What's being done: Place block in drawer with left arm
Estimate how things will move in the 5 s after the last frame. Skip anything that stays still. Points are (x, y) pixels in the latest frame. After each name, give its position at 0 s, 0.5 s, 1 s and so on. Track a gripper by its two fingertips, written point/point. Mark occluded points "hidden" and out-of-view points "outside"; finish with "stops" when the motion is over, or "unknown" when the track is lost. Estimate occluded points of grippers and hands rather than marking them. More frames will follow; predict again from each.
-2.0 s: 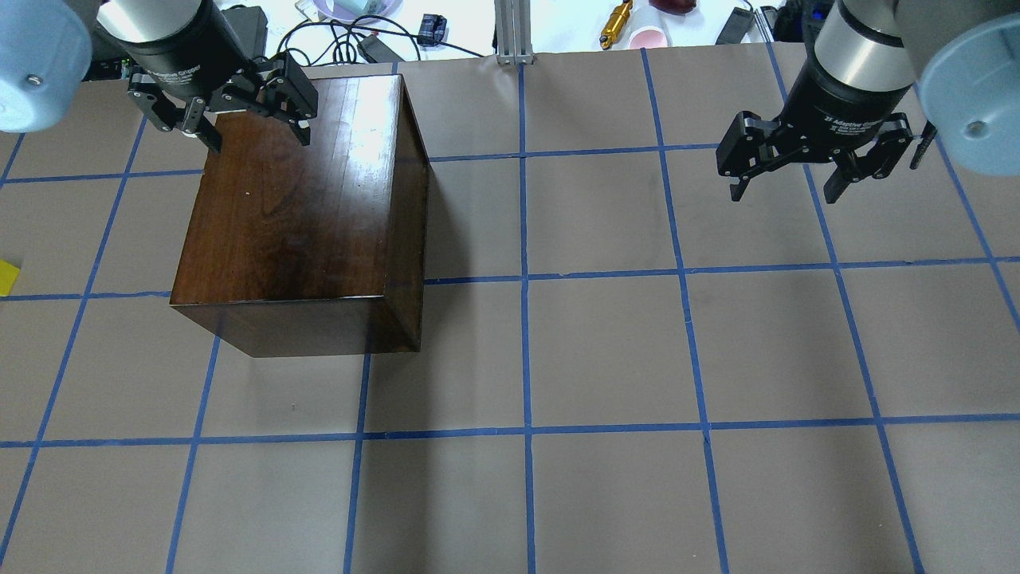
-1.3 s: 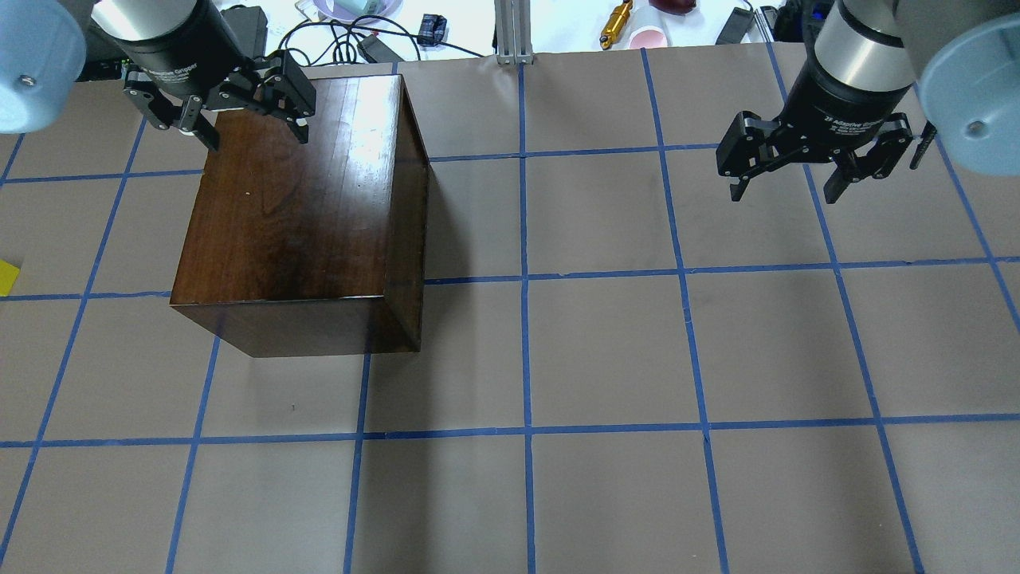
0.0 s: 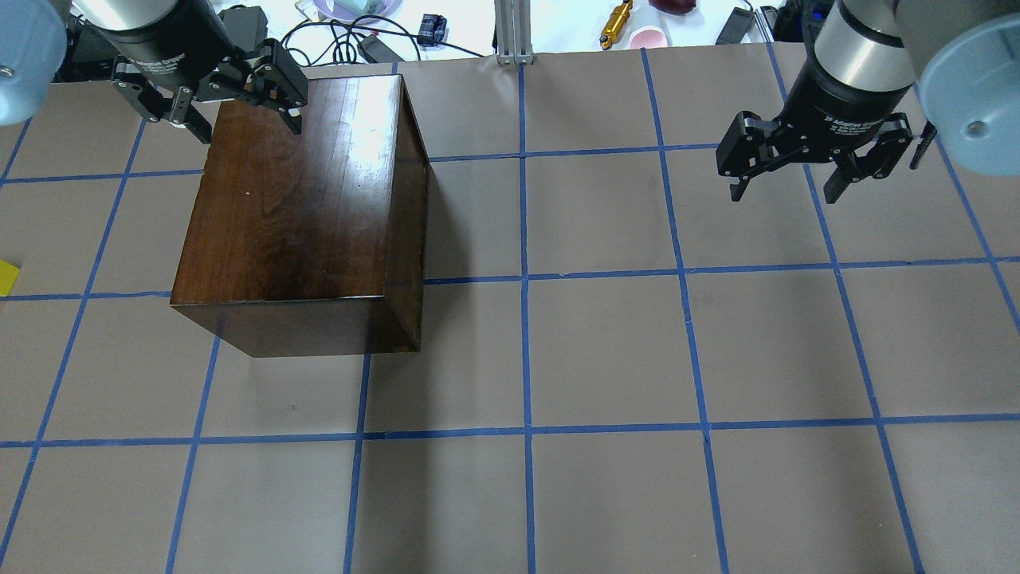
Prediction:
robot's left gripper: (216, 136)/(298, 127) (209, 120)/(290, 111) (148, 112)/(224, 104) (89, 135)/(159, 130) (75, 168)/(139, 160) (90, 191)/(144, 181) (133, 208)/(177, 192) (160, 223)/(200, 204) (169, 231)/(209, 213) (173, 233)/(212, 216) (166, 232)/(203, 218)

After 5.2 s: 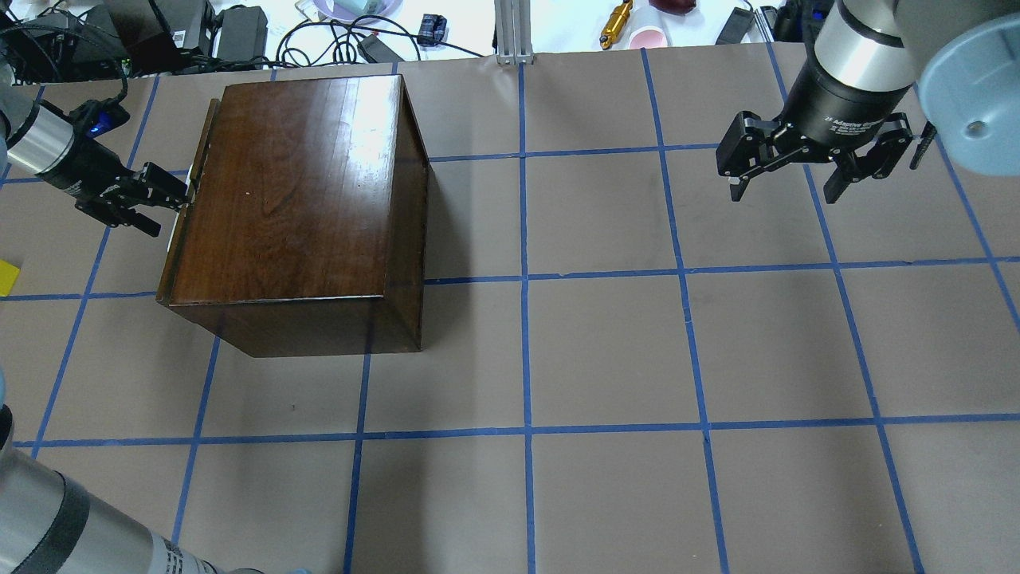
wooden drawer: (266, 209) (259, 210) (251, 211) (242, 212) (231, 212) (223, 213) (217, 214) stops
robot's left gripper: (162, 232)/(200, 218) (151, 231)/(190, 220) (138, 233)/(179, 223) (127, 233)/(168, 224) (116, 232)/(159, 224) (106, 231)/(149, 226) (95, 230)/(140, 227) stops

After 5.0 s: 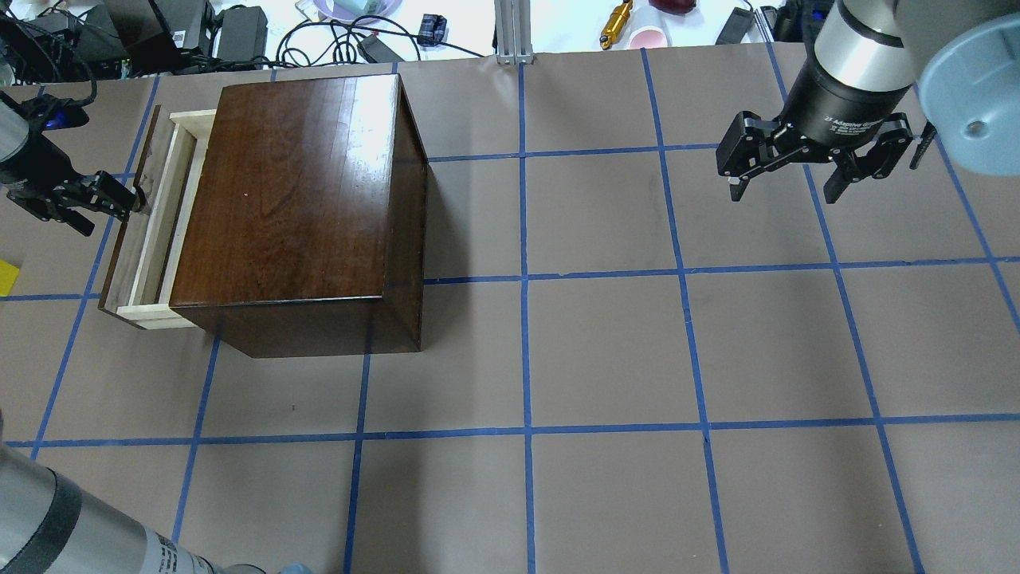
robot's left gripper: (94, 231)/(139, 227) (81, 234)/(127, 229) (79, 235)/(125, 230) (77, 234)/(123, 229) (79, 237)/(125, 231) (80, 235)/(125, 230) (80, 232)/(125, 227) (74, 231)/(120, 226) (57, 230)/(107, 224) (24, 224)/(78, 215) (7, 225)/(59, 220)

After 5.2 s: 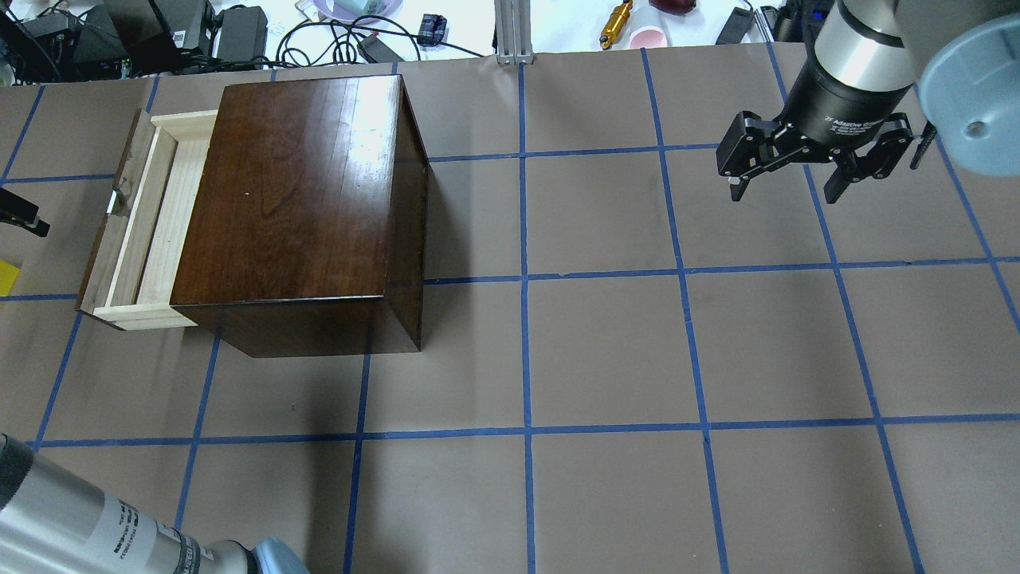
yellow block: (2, 277) (2, 277) (2, 278) (2, 278) (2, 279) hidden hidden hidden hidden hidden (129, 188)
robot's left gripper: outside/(46, 228) outside/(9, 247) outside outside/(6, 271) outside/(6, 274) outside outside outside outside/(9, 193) (59, 174)/(96, 174) (124, 181)/(161, 178)

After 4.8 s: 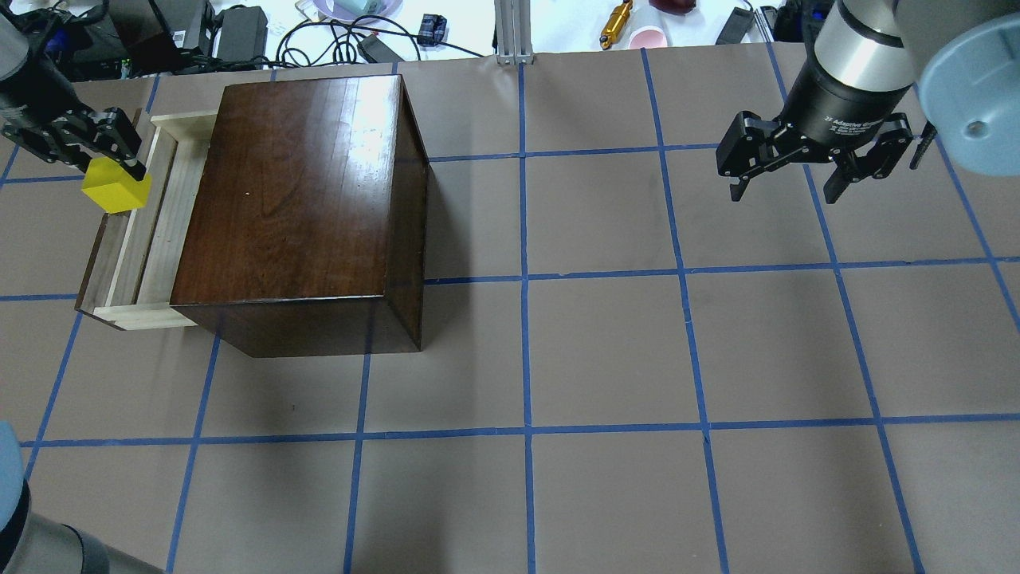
yellow block: (116, 183) (143, 192) (162, 206) (170, 210) stops
robot's left gripper: (98, 177)/(135, 175) (144, 191)/(180, 189) (156, 203)/(192, 201) (129, 186)/(189, 183) (96, 170)/(164, 166) (67, 169)/(144, 165) (49, 178)/(132, 171) (107, 172)/(193, 157) (176, 172)/(261, 159) (201, 174)/(284, 165) (203, 172)/(285, 163)

